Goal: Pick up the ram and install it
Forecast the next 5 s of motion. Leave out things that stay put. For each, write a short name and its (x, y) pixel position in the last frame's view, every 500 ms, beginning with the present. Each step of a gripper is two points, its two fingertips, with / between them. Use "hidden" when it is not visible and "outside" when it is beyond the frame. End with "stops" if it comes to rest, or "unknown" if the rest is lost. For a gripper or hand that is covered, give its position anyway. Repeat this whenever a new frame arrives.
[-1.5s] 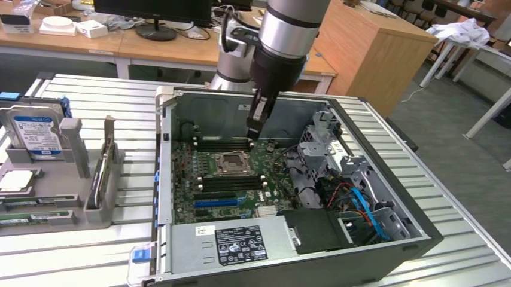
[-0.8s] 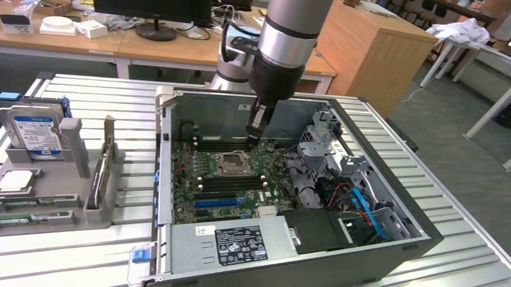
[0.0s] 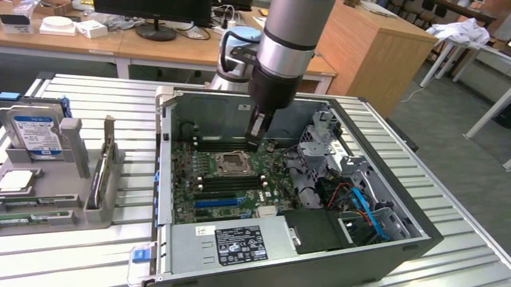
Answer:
gripper: (251, 149)/(251, 150) (251, 153)/(251, 153) (250, 157)/(250, 157) (249, 160)/(249, 160) (249, 163)/(249, 163) (248, 166)/(248, 166) (247, 170)/(247, 170) (247, 173)/(247, 173) stops

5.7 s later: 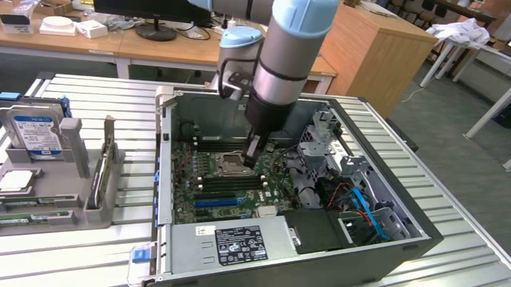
gripper: (249, 165)/(249, 165) (251, 158)/(251, 158) (254, 150)/(254, 150) (257, 141)/(257, 141) (260, 132)/(260, 132) (263, 122)/(263, 122) (263, 119)/(263, 119) (263, 120)/(263, 120) (262, 124)/(262, 124) (261, 128)/(261, 128) (260, 132)/(259, 132)

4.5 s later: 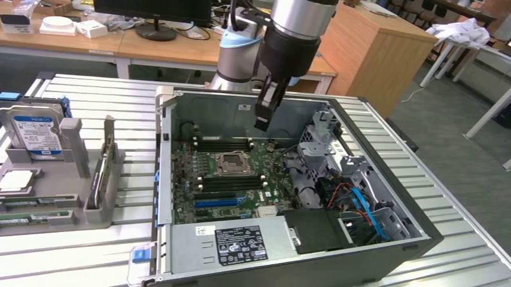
gripper: (261, 128)/(261, 128) (260, 132)/(259, 132) (258, 136)/(258, 136) (258, 140)/(258, 140) (257, 143)/(257, 143) (256, 147)/(256, 147) (255, 150)/(255, 151) (255, 154)/(255, 154) (255, 157)/(255, 157) (254, 161)/(254, 161) (254, 164)/(254, 164)

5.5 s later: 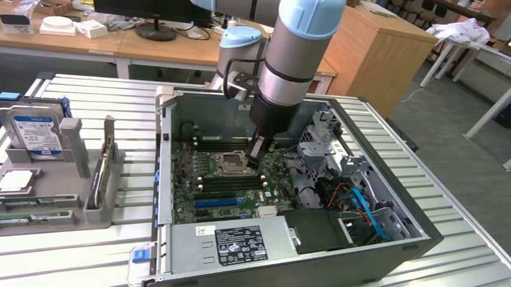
gripper: (253, 167)/(253, 167) (252, 170)/(252, 170) (252, 173)/(252, 173) (251, 176)/(251, 176) (250, 179)/(250, 179) (250, 182)/(249, 182) (250, 182)/(250, 182) stops

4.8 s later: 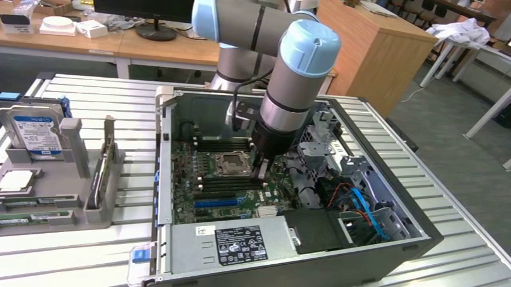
gripper: (254, 182)/(254, 183) (254, 181)/(254, 181) (255, 181)/(255, 181) (259, 181)/(259, 181) (261, 177)/(261, 177) (264, 170)/(264, 170) (267, 162)/(267, 162) (270, 154)/(270, 154) (274, 146)/(274, 146) (280, 137)/(280, 137) (289, 130)/(289, 130)

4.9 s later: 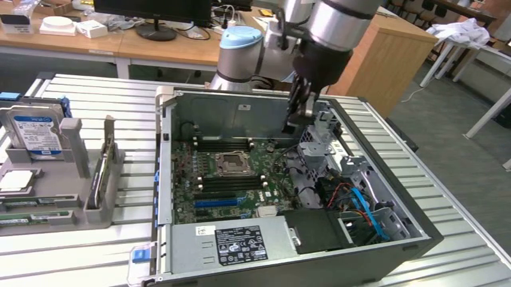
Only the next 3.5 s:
gripper: (288, 131)/(288, 131) (297, 129)/(297, 129) (309, 126)/(309, 126) (320, 123)/(320, 123) (331, 123)/(331, 123) (341, 123)/(342, 123) (351, 123)/(351, 123) (361, 123)/(361, 123)

